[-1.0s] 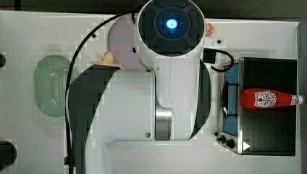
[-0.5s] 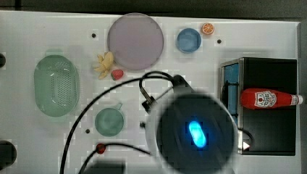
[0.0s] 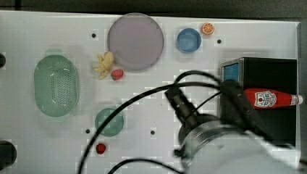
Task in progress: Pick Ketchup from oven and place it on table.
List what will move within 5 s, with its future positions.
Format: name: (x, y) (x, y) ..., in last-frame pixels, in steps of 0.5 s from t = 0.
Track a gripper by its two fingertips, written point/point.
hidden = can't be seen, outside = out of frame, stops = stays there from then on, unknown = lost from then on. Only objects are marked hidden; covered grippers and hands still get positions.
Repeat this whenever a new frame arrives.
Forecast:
red ketchup bottle: (269, 99) hidden (269, 99) (268, 98) (270, 93) (263, 88) (246, 87) hidden hidden hidden hidden
gripper: (213, 127)/(194, 93) (252, 119)/(245, 90) (283, 119)/(283, 92) (273, 110)/(274, 85) (269, 102)/(269, 83) (268, 104)/(264, 83) (195, 68)/(183, 47) (164, 87)/(152, 73) (172, 107)/(164, 95) (170, 104)/(158, 87) (168, 96)/(152, 77)

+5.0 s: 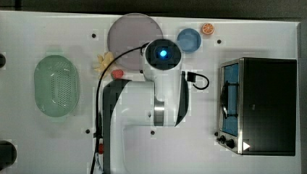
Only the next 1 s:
gripper: (168, 96)/(152, 75) (177, 78)/(154, 48) (185, 90)/(165, 62)

